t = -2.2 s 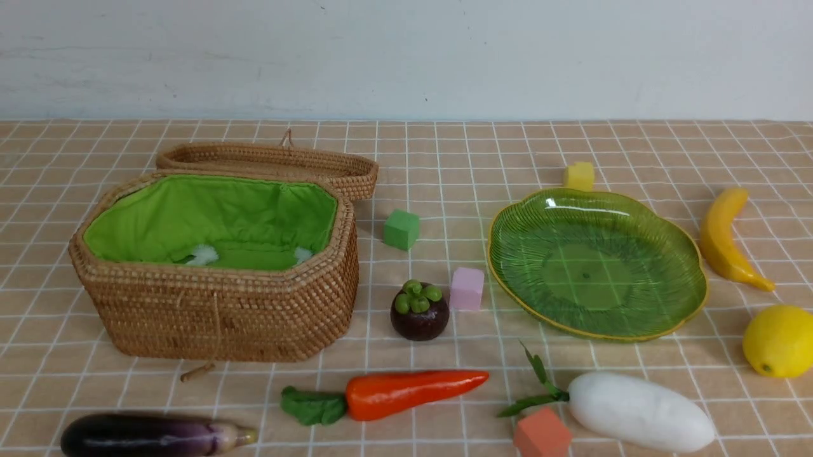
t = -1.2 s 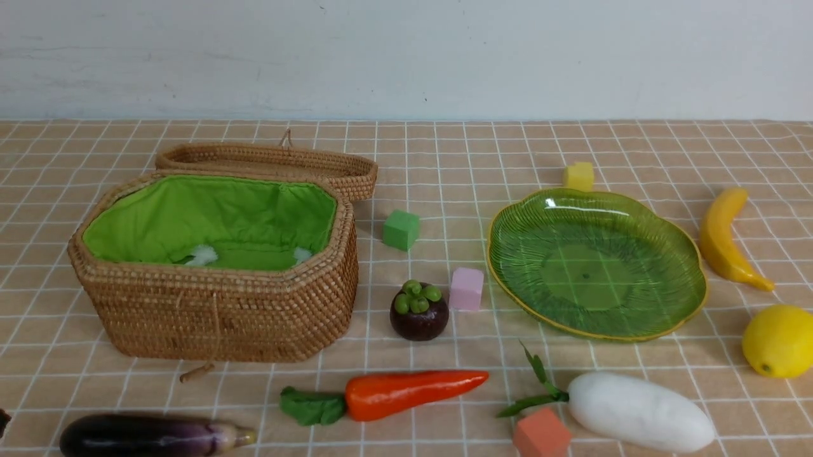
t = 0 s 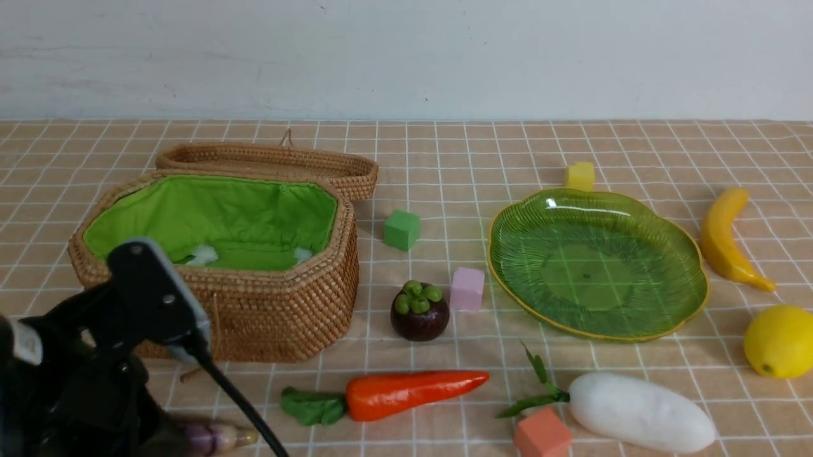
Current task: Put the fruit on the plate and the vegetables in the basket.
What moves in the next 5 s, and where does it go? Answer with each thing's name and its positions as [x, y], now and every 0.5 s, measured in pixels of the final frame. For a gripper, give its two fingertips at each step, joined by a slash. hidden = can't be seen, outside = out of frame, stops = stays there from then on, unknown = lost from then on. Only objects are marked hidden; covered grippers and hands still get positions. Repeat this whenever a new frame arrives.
purple eggplant: [155, 437] [151, 438] [148, 439] [151, 297] hidden hidden hidden hidden hidden [235, 274] [235, 274]
orange carrot with leaves: [386, 395] [386, 395] [386, 395] [386, 395] [386, 395] [386, 395] [386, 395] [385, 383] [341, 293] [223, 197] [229, 253]
robot's left gripper: [171, 452]/[172, 454] [156, 388]/outside [163, 427]/outside [109, 347]/[115, 389] [218, 174]/[234, 233] [287, 207]/[309, 228] [409, 370]/[427, 405] [409, 379]/[416, 411] [384, 253]/[395, 290] [234, 135]/[254, 189] [341, 225]/[377, 242]

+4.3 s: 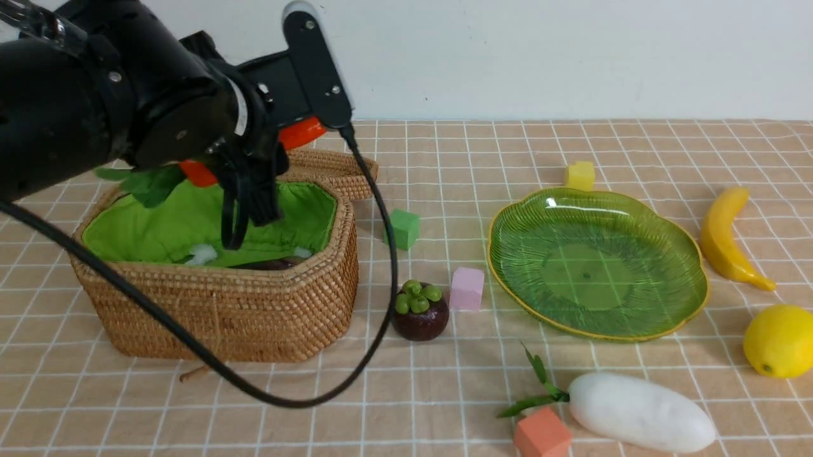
orange carrot with leaves: [218, 160] [229, 253] [229, 253] [229, 253] [229, 253] hidden [229, 253] stops
dark purple mangosteen: [419, 312] [419, 312] [419, 312] [417, 312] [403, 305] [592, 242] [559, 270] [557, 274] [556, 277] [556, 277] hidden
white radish with leaves: [626, 409] [626, 409] [626, 409] [626, 409] [626, 409] [626, 409] [626, 409] [626, 409] [626, 407] [625, 401] [533, 293]
robot's left gripper: [255, 129]/[268, 162] [264, 149]/[313, 194] [420, 297]/[438, 320] [431, 274]/[449, 326] [409, 280]/[426, 326] [576, 216]/[618, 249] [604, 188]/[655, 224] [453, 153]/[453, 153] [165, 415]/[165, 415] outside [85, 406]/[85, 406]
robot's right gripper: outside outside outside outside outside outside outside [745, 397]/[762, 391] [659, 430]/[680, 397] [617, 441]/[635, 389] [585, 398]/[613, 348]

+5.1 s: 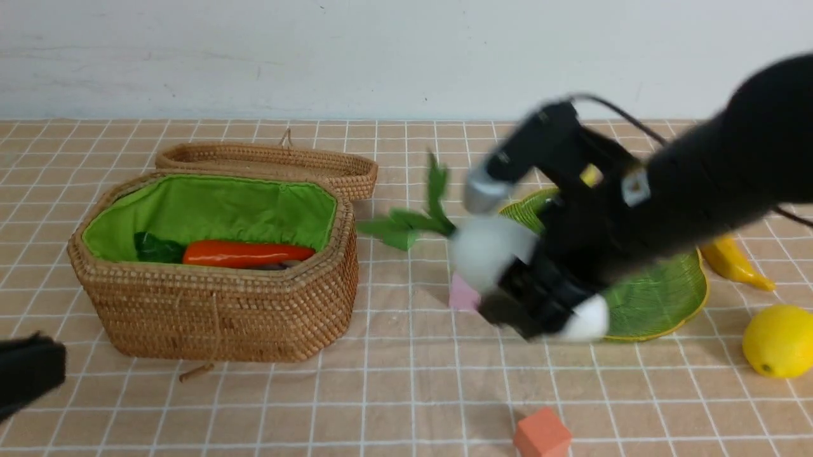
white radish with leaves: [509, 267] [272, 216] hidden hidden hidden hidden hidden hidden hidden hidden hidden
yellow lemon: [781, 340] hidden [781, 340] [781, 340] [740, 315] [688, 284] [640, 268] [639, 275] [631, 274] stops
yellow banana: [725, 241] [725, 241] [725, 241] [725, 241] [725, 241] [725, 241] [725, 241] [725, 241] [728, 243] [674, 205] [613, 202]
robot's left gripper: [53, 359]/[53, 359] outside [33, 311]/[33, 311] [77, 372]/[77, 372] [79, 369]/[80, 370] [87, 371]/[88, 372] [83, 285]/[84, 286] [85, 287]/[87, 289] [132, 294]/[134, 296] [150, 301]/[153, 303] [150, 317]/[154, 321]
robot's right gripper: [488, 316]/[521, 264] [207, 215]/[240, 163] [391, 92]/[418, 70] [788, 275]/outside [756, 315]/outside [744, 321]/[809, 347] [598, 254]/[653, 258] [718, 196]/[773, 205] [700, 229]/[748, 242] [711, 221]/[739, 222] [587, 201]/[609, 202]

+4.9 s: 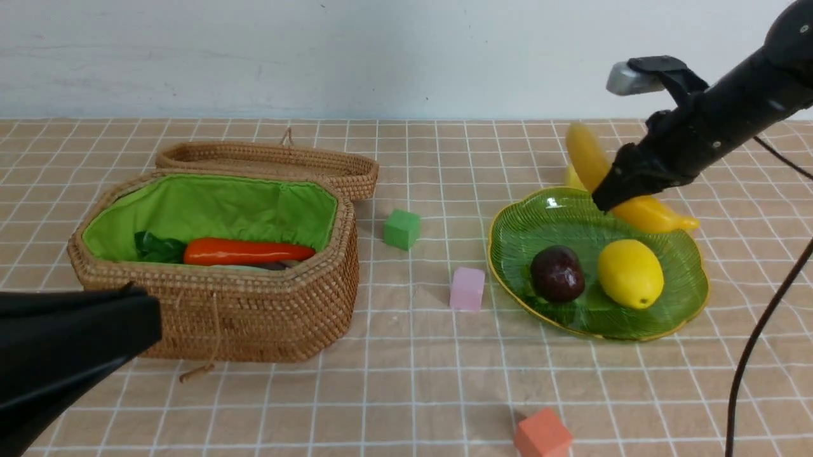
yellow banana: [616, 188] [602, 256] [600, 278] stops
robot's left gripper: [150, 312]/[154, 316] [150, 319]/[154, 323] [49, 311]/[49, 311] outside outside outside outside outside outside outside outside
robot's right gripper: [598, 201]/[617, 195] [566, 218]/[608, 225] [629, 170]/[649, 172] outside outside outside outside stops

